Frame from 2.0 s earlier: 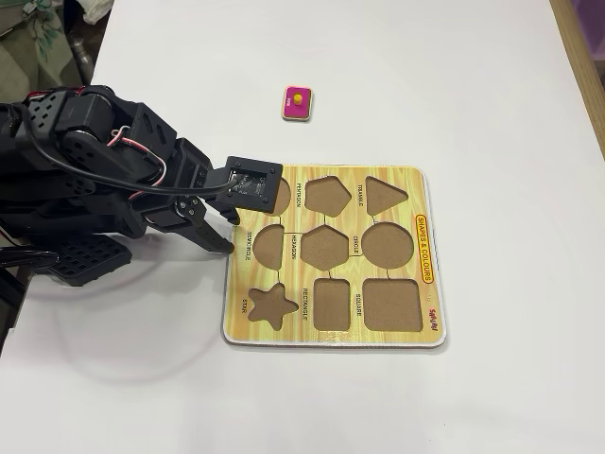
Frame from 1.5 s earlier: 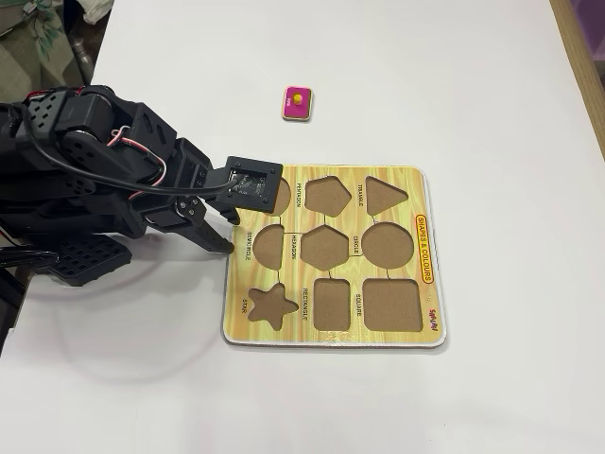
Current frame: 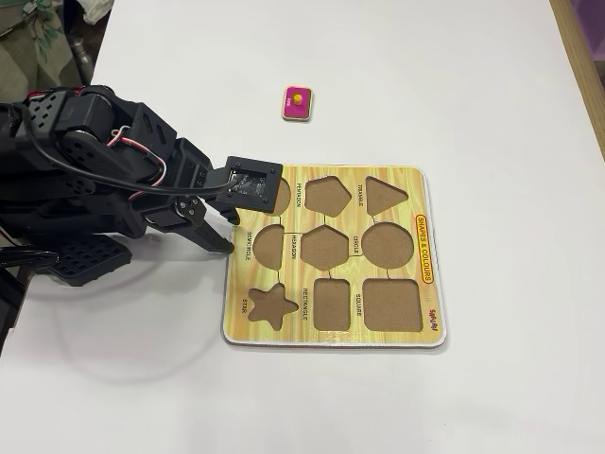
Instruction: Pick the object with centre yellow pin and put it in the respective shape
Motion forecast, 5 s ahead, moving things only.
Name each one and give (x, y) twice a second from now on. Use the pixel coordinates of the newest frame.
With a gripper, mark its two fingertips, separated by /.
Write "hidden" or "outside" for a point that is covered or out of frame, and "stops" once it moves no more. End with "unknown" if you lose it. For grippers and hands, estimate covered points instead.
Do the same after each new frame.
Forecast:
gripper: (236, 229)/(230, 251) (236, 230)/(230, 251) (244, 197)/(238, 220) (268, 125)/(272, 146) (264, 93)/(273, 111) (268, 98)/(277, 115) (272, 64)/(285, 79) (284, 62)/(300, 79) (287, 89)/(302, 105) (290, 92)/(306, 108) (285, 97)/(301, 112)

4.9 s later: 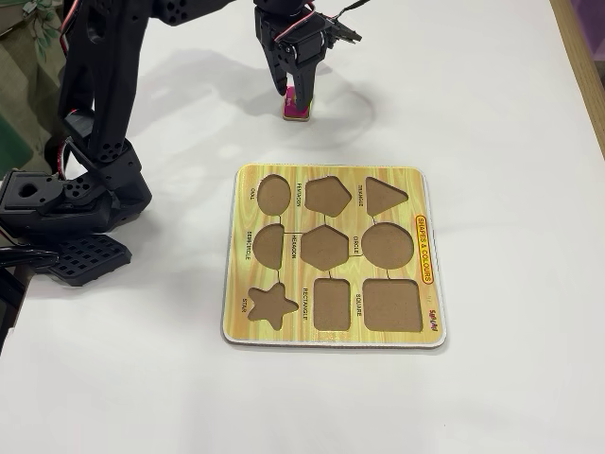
pink rectangle puzzle piece with yellow pin: (297, 103) (297, 103) (297, 103) (297, 103) (297, 103) (297, 103) (297, 102) (292, 104) (289, 111) (300, 144) (313, 184)
gripper: (284, 98)/(300, 113) (285, 97)/(301, 112) (285, 98)/(301, 113) (286, 105)/(301, 121) (291, 103)/(307, 118) (293, 103)/(296, 106) (293, 103)/(296, 106) (293, 101)/(296, 103) (285, 111)/(288, 114) (298, 138)/(301, 141) (309, 185)/(313, 188)

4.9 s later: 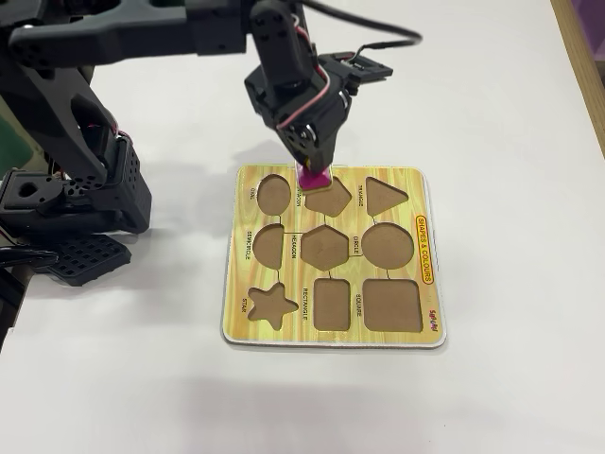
pink rectangle puzzle piece with yellow pin: (313, 172) (308, 226) (312, 260) (323, 283) (335, 304) (333, 298) (344, 293) (342, 294) (339, 296) (335, 299) (332, 303)
gripper: (308, 172)/(313, 175) (304, 226)/(309, 229) (309, 252)/(314, 257) (306, 283)/(310, 288) (333, 298)/(337, 303) (330, 288)/(334, 293) (341, 285)/(345, 289) (334, 288)/(338, 292) (334, 288)/(338, 292) (326, 295)/(331, 300) (326, 295)/(330, 299)

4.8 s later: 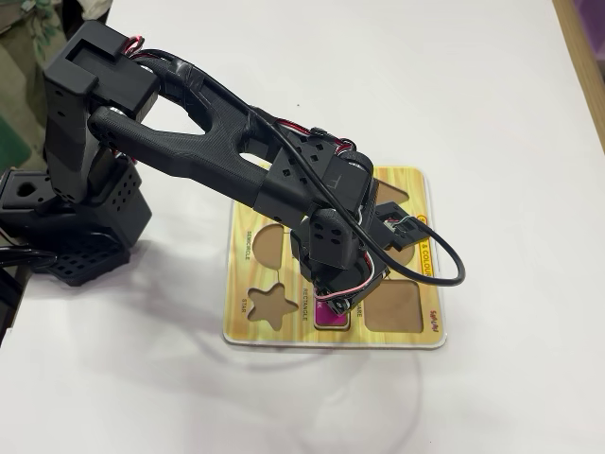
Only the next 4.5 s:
gripper: (325, 295)/(330, 299) (327, 291)/(363, 330) (317, 274)/(356, 314) (277, 244)/(302, 288) (246, 226)/(248, 274) (235, 222)/(225, 270) (249, 204)/(237, 253) (238, 234)/(226, 279) stops

